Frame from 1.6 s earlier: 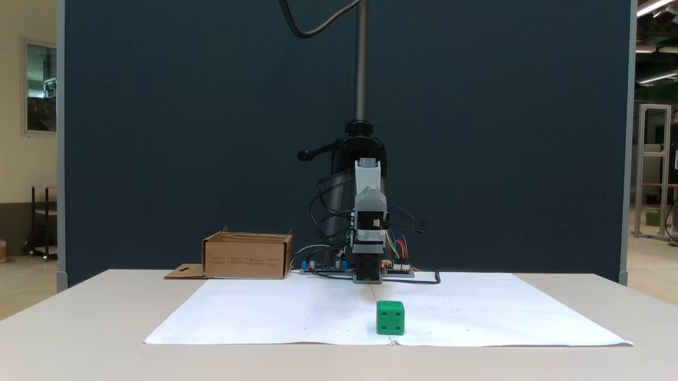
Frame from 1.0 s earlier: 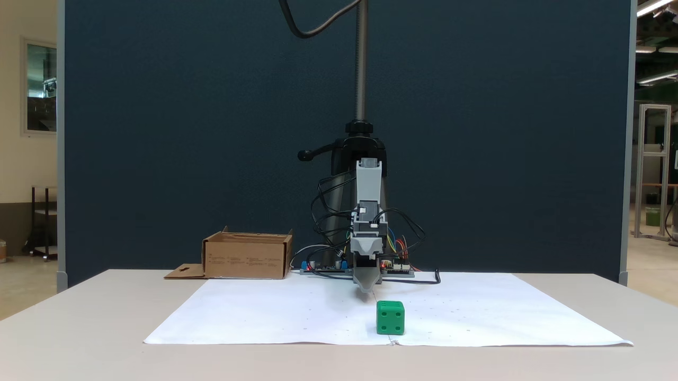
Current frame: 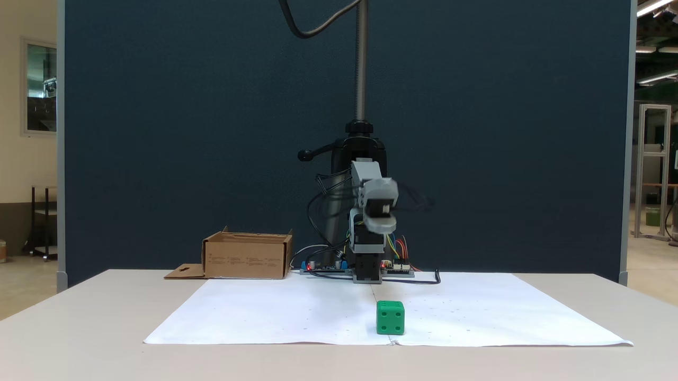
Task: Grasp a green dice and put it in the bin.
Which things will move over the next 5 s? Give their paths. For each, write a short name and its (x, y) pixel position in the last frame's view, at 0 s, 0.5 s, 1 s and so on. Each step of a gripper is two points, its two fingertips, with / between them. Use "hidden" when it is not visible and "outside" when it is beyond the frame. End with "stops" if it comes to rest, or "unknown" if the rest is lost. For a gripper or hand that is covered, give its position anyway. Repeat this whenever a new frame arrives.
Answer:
gripper: (386, 144)/(387, 175) (400, 143)/(399, 177) (418, 183)/(407, 208) (427, 225)/(411, 244) (432, 228)/(415, 247) (447, 241)/(426, 257) (432, 267)/(413, 281) (431, 296)/(411, 305) (428, 316)/(409, 321) (423, 325)/(405, 328) (420, 330)/(406, 333)

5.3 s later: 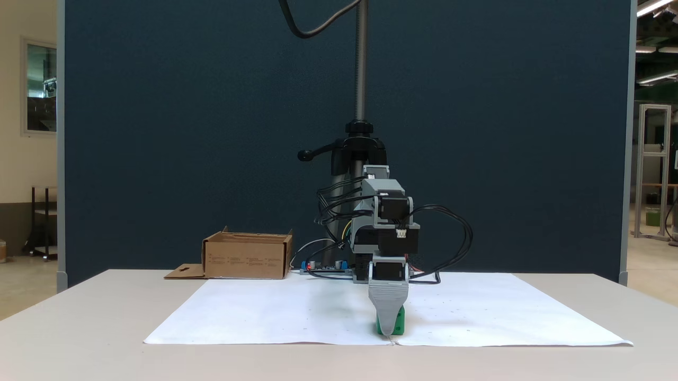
green dice: (390, 319) (389, 317) (368, 284) (293, 219) (239, 196) hidden hidden hidden hidden hidden hidden
gripper: (414, 331)/(401, 334) (412, 334)/(401, 337) (397, 332)/(391, 335) (260, 176)/(266, 193) (182, 167)/(193, 181) (194, 192)/(203, 202) (206, 221)/(214, 229) (204, 214)/(220, 228) (186, 136)/(203, 165) (308, 142)/(312, 180) (393, 231)/(387, 260)

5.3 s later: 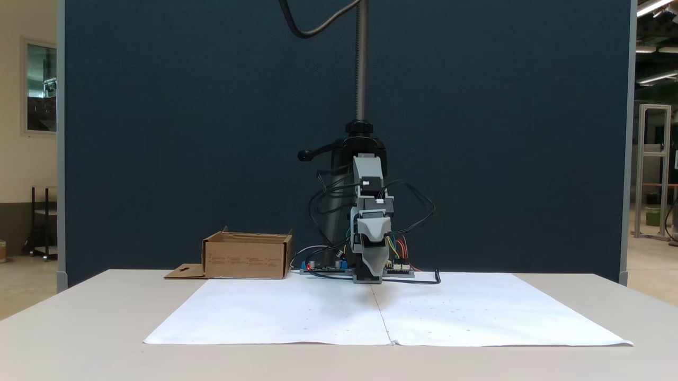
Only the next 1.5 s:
gripper: (388, 200)/(385, 234) (384, 199)/(382, 233) (378, 179)/(379, 211) (375, 159)/(377, 187)

